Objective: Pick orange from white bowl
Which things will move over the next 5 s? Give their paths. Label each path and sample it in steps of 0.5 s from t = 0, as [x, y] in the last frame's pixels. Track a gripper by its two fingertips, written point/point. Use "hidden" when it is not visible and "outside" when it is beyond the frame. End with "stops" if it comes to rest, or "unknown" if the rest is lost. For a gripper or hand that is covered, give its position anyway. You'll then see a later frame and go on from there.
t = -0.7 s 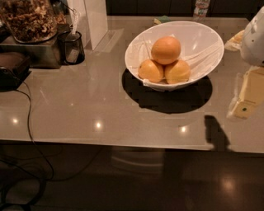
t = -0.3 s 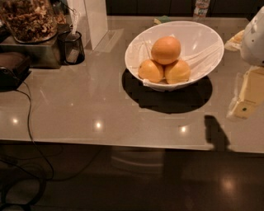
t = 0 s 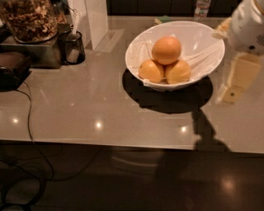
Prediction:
robot gripper with yellow fingers: [222, 103]/[214, 35] [203, 79]/[191, 11] [193, 68]/[180, 2] [185, 64]/[174, 3] [175, 61]/[165, 8] [168, 60]/[160, 14] [168, 63]/[162, 22] [168, 67]/[164, 31] [167, 66]/[165, 36] [167, 64]/[166, 39] [167, 65]/[166, 39]

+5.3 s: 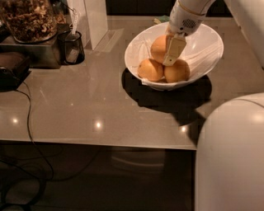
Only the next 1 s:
large orange: [165, 49] [181, 51] [196, 60]
robot gripper with yellow fingers: [167, 65]/[166, 39] [182, 69]/[181, 40] [196, 80]/[195, 49]

